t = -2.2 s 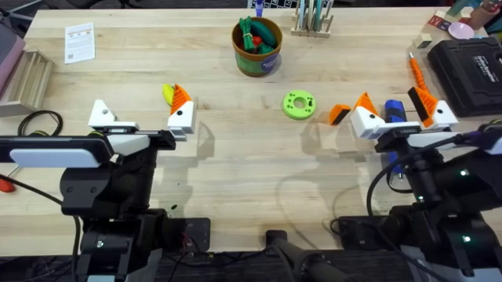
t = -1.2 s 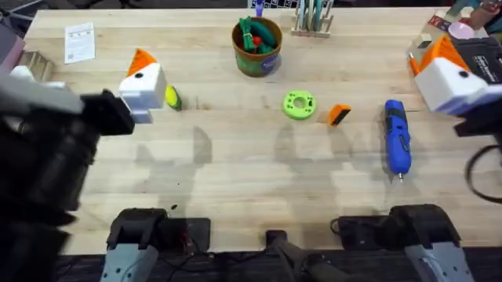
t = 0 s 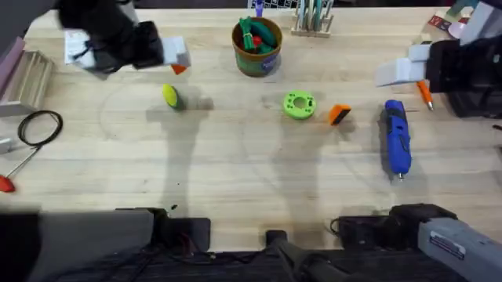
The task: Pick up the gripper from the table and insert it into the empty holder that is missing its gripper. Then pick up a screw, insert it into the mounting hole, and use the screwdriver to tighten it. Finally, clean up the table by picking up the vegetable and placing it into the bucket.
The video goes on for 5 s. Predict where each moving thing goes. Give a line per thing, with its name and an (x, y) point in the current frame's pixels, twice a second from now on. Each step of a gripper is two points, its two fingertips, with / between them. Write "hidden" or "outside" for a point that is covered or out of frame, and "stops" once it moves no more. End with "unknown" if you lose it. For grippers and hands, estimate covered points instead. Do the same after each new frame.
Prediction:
left gripper: (104, 78)/(177, 75) (136, 99)/(189, 87) (157, 96)/(175, 99) (154, 93)/(172, 97) (115, 82)/(162, 78) (68, 69)/(150, 55) (43, 66)/(144, 49) (33, 68)/(143, 56) (24, 70)/(141, 63) (66, 81)/(170, 76) (100, 95)/(185, 87)

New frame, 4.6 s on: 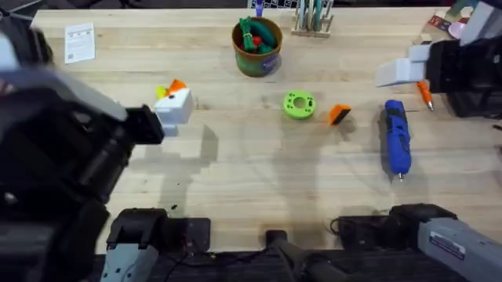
left gripper: (74, 85)/(176, 79) (106, 98)/(187, 89) (137, 95)/(211, 101) (178, 100)/(241, 133) (199, 108)/(255, 155) (204, 112)/(257, 163) (208, 114)/(258, 168) stops
right gripper: (383, 81)/(464, 83) (383, 81)/(464, 83) (383, 81)/(464, 83) (383, 81)/(464, 83) (383, 81)/(464, 83) (383, 81)/(464, 83) (380, 84)/(461, 85) (368, 96)/(442, 96) (355, 107)/(424, 107) (341, 116)/(402, 115) (325, 110)/(372, 112)

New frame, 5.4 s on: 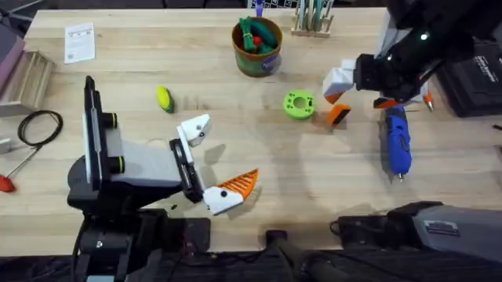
orange gripper finger: (339, 114) (339, 114) (339, 114) (337, 115) (330, 107) (314, 87) (285, 73) (251, 75) (242, 94) (236, 126) (227, 140)
right gripper: (331, 103)/(374, 107) (328, 108)/(369, 109) (327, 111)/(361, 112) (332, 112)/(350, 114) (329, 105)/(336, 108) (313, 86)/(320, 92) (288, 75)/(294, 81) (259, 77)/(264, 84) (253, 93)/(258, 101) (248, 122)/(254, 130) (239, 135)/(245, 143)

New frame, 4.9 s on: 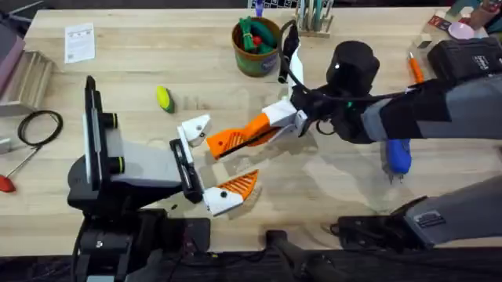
orange gripper finger: (227, 142) (225, 135) (222, 138) (219, 143) (216, 140) (212, 135) (208, 130) (206, 128) (206, 128) stops
left gripper: (209, 115)/(258, 169) (209, 115)/(258, 169) (208, 115)/(258, 169) (208, 114)/(258, 168) (208, 114)/(258, 168) (207, 114)/(258, 167) (207, 114)/(257, 166) (223, 119)/(257, 165) (233, 123)/(257, 166) (236, 125)/(258, 168) (238, 126)/(258, 169)
right gripper: (240, 136)/(246, 144) (236, 130)/(242, 139) (234, 133)/(240, 142) (233, 138)/(239, 146) (229, 134)/(236, 143) (225, 129)/(231, 138) (221, 124)/(227, 133) (218, 122)/(224, 131) (219, 113)/(226, 125) (223, 98)/(230, 115) (261, 79)/(275, 96)

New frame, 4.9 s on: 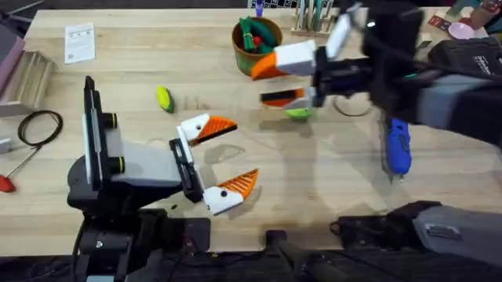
right gripper: (252, 78)/(261, 99) (300, 82)/(332, 88) (303, 99)/(339, 93) (298, 106)/(328, 100) (297, 106)/(323, 102) (297, 106)/(320, 104) (297, 107)/(316, 105) (296, 107)/(314, 105) (298, 107)/(314, 105) stops

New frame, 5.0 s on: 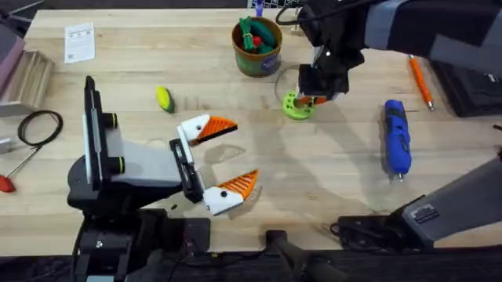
small black screw: (311, 103) (311, 103) (309, 105) (322, 76) hidden hidden hidden hidden hidden hidden hidden
right gripper: (301, 105)/(314, 103) (307, 106)/(313, 106) (306, 105)/(311, 105) (312, 74)/(318, 73) (275, 67)/(280, 67) (216, 114)/(221, 115) (200, 127)/(206, 128) (198, 128)/(204, 129) stops

